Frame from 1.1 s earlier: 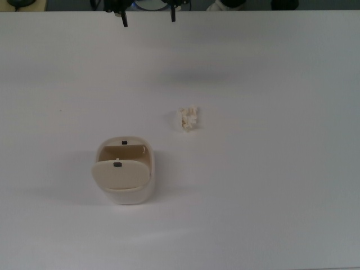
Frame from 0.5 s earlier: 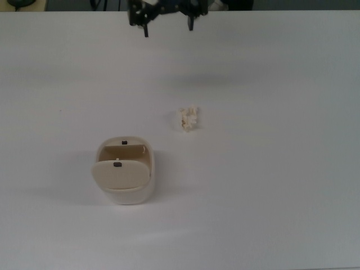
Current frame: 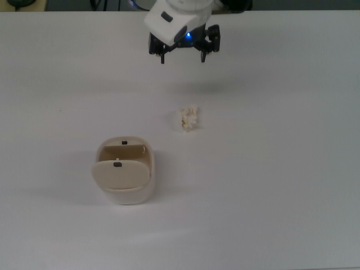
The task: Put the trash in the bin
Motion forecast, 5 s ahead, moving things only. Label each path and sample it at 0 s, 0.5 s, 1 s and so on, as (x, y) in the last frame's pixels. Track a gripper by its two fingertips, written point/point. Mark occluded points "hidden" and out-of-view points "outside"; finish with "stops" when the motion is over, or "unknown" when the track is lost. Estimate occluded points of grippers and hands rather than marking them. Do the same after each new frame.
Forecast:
crumpled white paper: (188, 119) (188, 119) (188, 119) (189, 119) (190, 119) (181, 111) (135, 115) (116, 147) hidden hidden hidden
gripper: (164, 61)/(201, 59) (160, 86)/(193, 88) (170, 104)/(201, 107) (171, 111)/(198, 116) (180, 117)/(191, 120) (180, 105)/(190, 107) (122, 108)/(131, 111) (99, 129)/(117, 139) (103, 122)/(140, 140) (124, 65)/(165, 75) outside/(152, 1)

